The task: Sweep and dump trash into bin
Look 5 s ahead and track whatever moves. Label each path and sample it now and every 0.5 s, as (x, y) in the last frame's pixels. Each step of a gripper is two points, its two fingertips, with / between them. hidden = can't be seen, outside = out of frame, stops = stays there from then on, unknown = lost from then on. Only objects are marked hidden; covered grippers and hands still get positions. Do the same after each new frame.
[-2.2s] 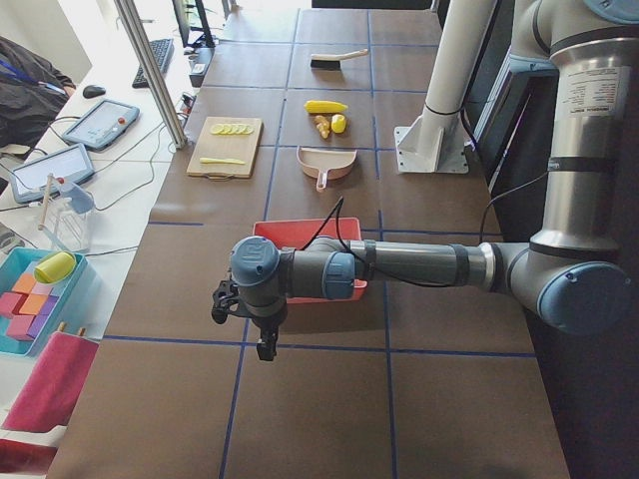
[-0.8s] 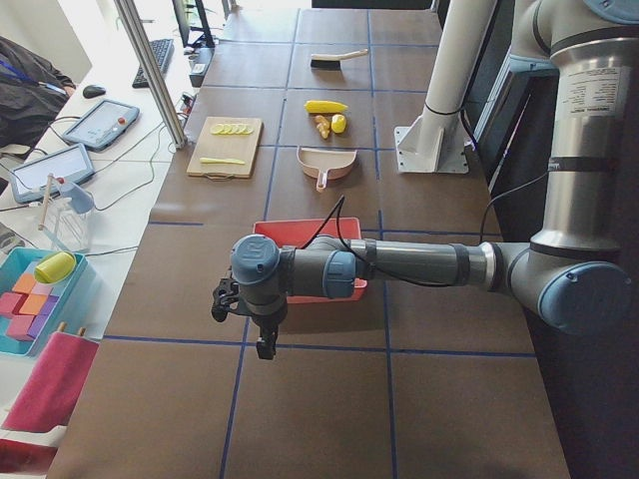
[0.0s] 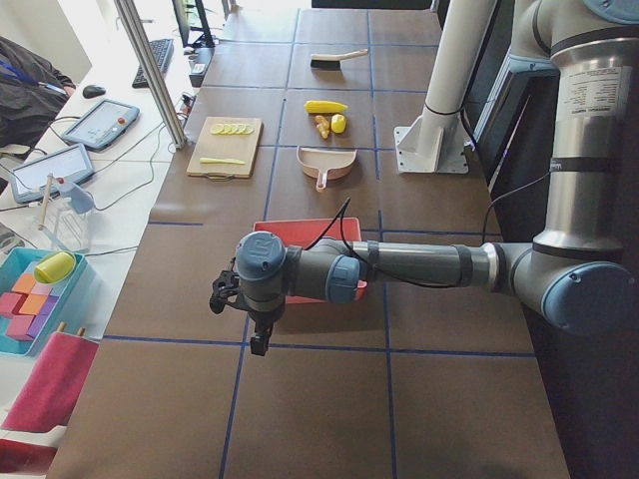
robot's left gripper: (264, 347)/(275, 311) (245, 306)/(262, 277) (242, 238)/(263, 217) (257, 201)/(279, 184) (265, 183)/(288, 168) (270, 182)/(293, 167) (270, 183)/(292, 168) (270, 183)/(293, 169) (272, 184)/(295, 170) (273, 182)/(296, 169) (283, 173)/(308, 165)
robot's right gripper: (315, 2)/outside (312, 4)/outside (311, 8)/(311, 2) (310, 16)/(309, 9) (316, 26)/(317, 18) (335, 44)/(337, 36) (345, 56)/(346, 47) (350, 62)/(351, 53) (352, 62)/(352, 57) (351, 60)/(352, 58) (347, 56)/(347, 53)

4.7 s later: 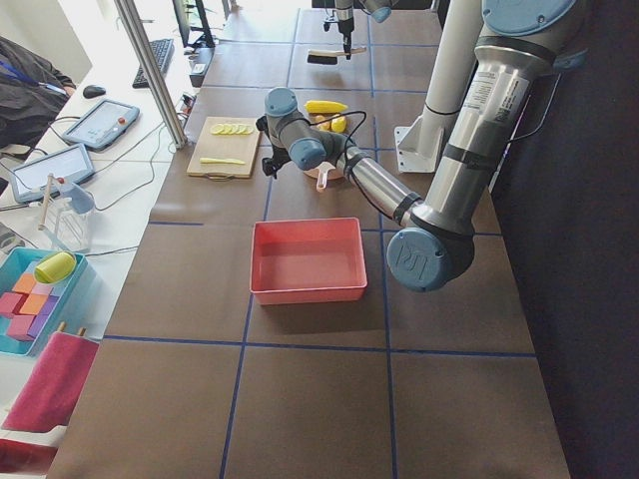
hand brush with black bristles: (329, 56) (325, 53) (322, 53) (320, 53) (319, 54) (321, 58) (320, 62) (322, 68) (325, 74) (328, 80) (332, 87)
robot's left gripper: (276, 177)/(300, 166) (290, 173)/(315, 168) (313, 175)/(337, 172) (317, 175)/(342, 173) (315, 183)/(339, 181) (319, 186)/(342, 185) (323, 191)/(333, 190) (323, 186)/(331, 185) stops
robot's right gripper: (349, 58)/(349, 56) (345, 55)/(345, 53) (339, 55)/(340, 53) (339, 55)/(339, 53) (340, 56)/(341, 54) (342, 59)/(343, 56) (340, 61)/(341, 59) (341, 65)/(342, 63) (345, 74)/(345, 71) (350, 79)/(349, 76) (355, 85)/(355, 82)

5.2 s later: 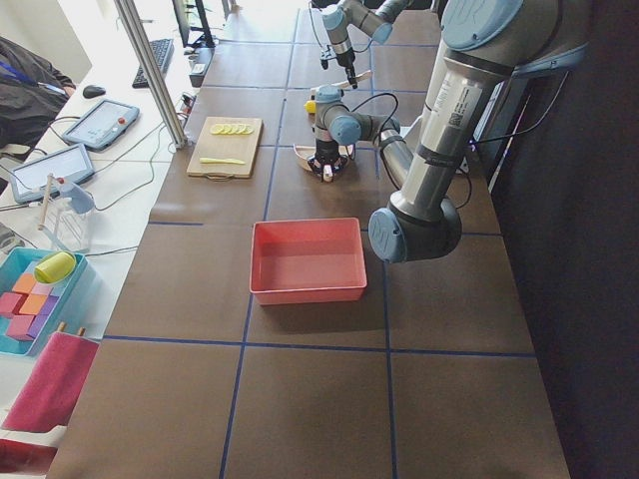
hand brush with black bristles: (333, 89) (331, 94) (331, 102) (331, 111) (331, 119) (330, 128) (328, 128) (325, 128) (321, 126) (315, 110) (312, 92)
beige dustpan: (323, 158) (324, 159) (326, 158) (328, 158) (329, 157) (330, 157) (330, 156) (330, 155) (330, 154) (328, 148) (321, 143)
yellow corn cob: (326, 107) (326, 107) (326, 115) (327, 124) (329, 132) (330, 140) (330, 142) (330, 144) (330, 145) (327, 139) (318, 132)
robot's right gripper: (356, 87)/(355, 84) (353, 92)/(352, 88) (352, 104)/(352, 100) (354, 112)/(353, 108) (357, 117)/(356, 113) (356, 127)/(356, 123) (355, 132)/(355, 128) (354, 133)/(353, 129) (347, 128)/(347, 124) (340, 110)/(340, 107) (332, 91)/(333, 88)

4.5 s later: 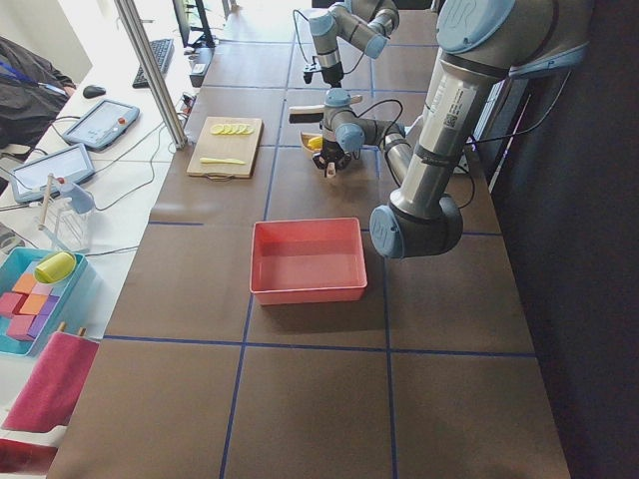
hand brush with black bristles: (316, 112) (312, 93) (309, 75) (308, 62) (308, 54) (309, 50) (310, 50) (312, 49) (323, 44) (328, 42) (330, 42)
beige dustpan: (329, 149) (322, 143) (315, 138) (302, 136) (282, 139) (274, 157) (275, 188) (276, 220) (275, 249) (275, 263) (275, 269)
yellow corn cob: (327, 140) (319, 133) (311, 126) (296, 125) (275, 129) (266, 147) (267, 177) (268, 208) (268, 238) (271, 250) (276, 253)
tan ginger root: hidden hidden hidden (302, 137) (284, 141) (278, 160) (280, 192) (283, 224) (282, 254) (279, 265) (276, 267)
yellow toy potato: hidden hidden hidden hidden (287, 131) (288, 147) (291, 177) (294, 208) (293, 237) (293, 252) (293, 258)
robot's left gripper: (326, 176)/(334, 176) (329, 173)/(336, 173) (327, 166)/(335, 165) (310, 159)/(318, 156) (296, 162)/(305, 159) (297, 185)/(306, 181) (300, 221)/(309, 217) (306, 262)/(317, 258) (305, 296)/(316, 291) (299, 314)/(311, 311) (291, 314)/(304, 313)
robot's right gripper: (341, 112)/(341, 109) (333, 93)/(333, 90) (331, 72)/(332, 70) (330, 67)/(331, 64) (329, 58)/(330, 55) (332, 53)/(333, 50) (332, 52)/(333, 50) (334, 52)/(335, 49) (345, 44)/(345, 41) (352, 42)/(352, 39) (352, 42)/(352, 39)

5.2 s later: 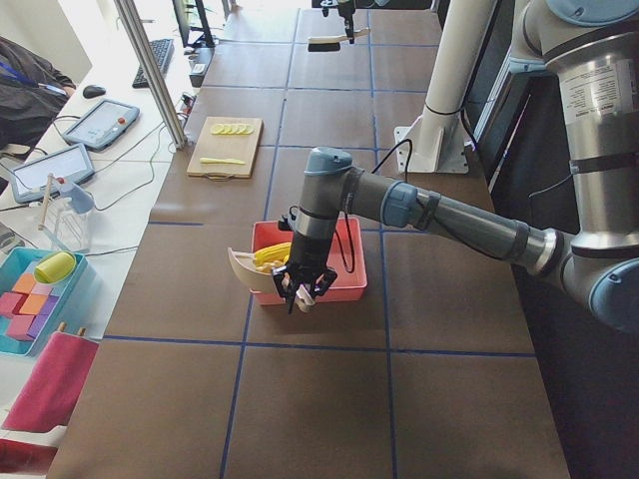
hand brush with black bristles: (330, 42) (333, 45) (335, 48) (334, 52) (332, 55) (332, 59) stops
beige dustpan: (275, 270) (279, 262) (282, 256) (282, 254) (282, 253) (281, 251) (281, 249) (288, 232) (300, 203) (312, 175) (320, 161)
yellow corn cob: (278, 253) (290, 247) (298, 243) stops
tan ginger root: (275, 267) (294, 272) (307, 274) stops
yellow toy potato: (293, 260) (324, 262) (344, 263) stops
robot's left gripper: (290, 312)/(303, 311) (293, 293)/(307, 294) (294, 281)/(308, 283) (293, 279)/(307, 281) (292, 278)/(305, 280) (291, 277)/(304, 279) (290, 277)/(303, 279) (284, 254)/(297, 255) (290, 209)/(301, 208) (310, 195)/(320, 195) (319, 185)/(327, 185)
robot's right gripper: (353, 43)/(353, 40) (356, 45)/(356, 42) (356, 47)/(357, 44) (355, 50)/(355, 47) (352, 55)/(352, 52) (351, 57)/(351, 54) (349, 58)/(350, 51) (339, 47)/(341, 38) (322, 32)/(326, 24) (317, 27)/(320, 19) (315, 26)/(317, 17)

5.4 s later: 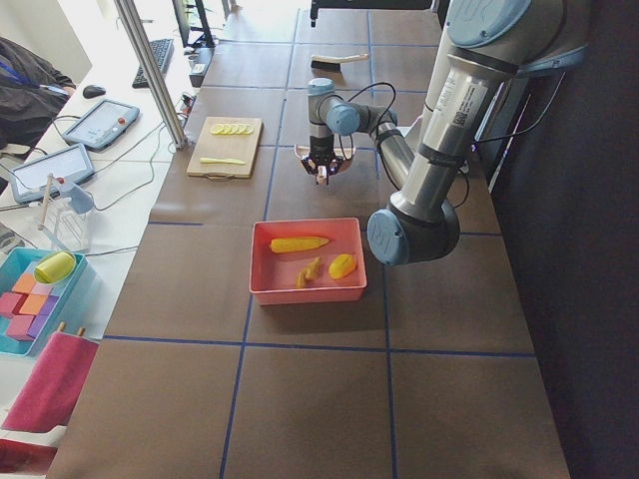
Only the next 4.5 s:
robot's left gripper: (319, 184)/(327, 184) (317, 187)/(325, 188) (309, 182)/(331, 183) (302, 174)/(327, 174) (297, 165)/(319, 156) (275, 195)/(289, 175) (263, 279)/(268, 249) (270, 333)/(272, 299) (268, 348)/(269, 314) (267, 348)/(267, 313)
robot's right gripper: (314, 26)/(316, 17) (313, 26)/(316, 17) (314, 26)/(316, 17) (313, 25)/(315, 17) (310, 25)/(312, 17) (307, 24)/(309, 16) (307, 22)/(308, 14) (307, 12)/(308, 5) (311, 6)/(312, 1) (315, 4)/outside

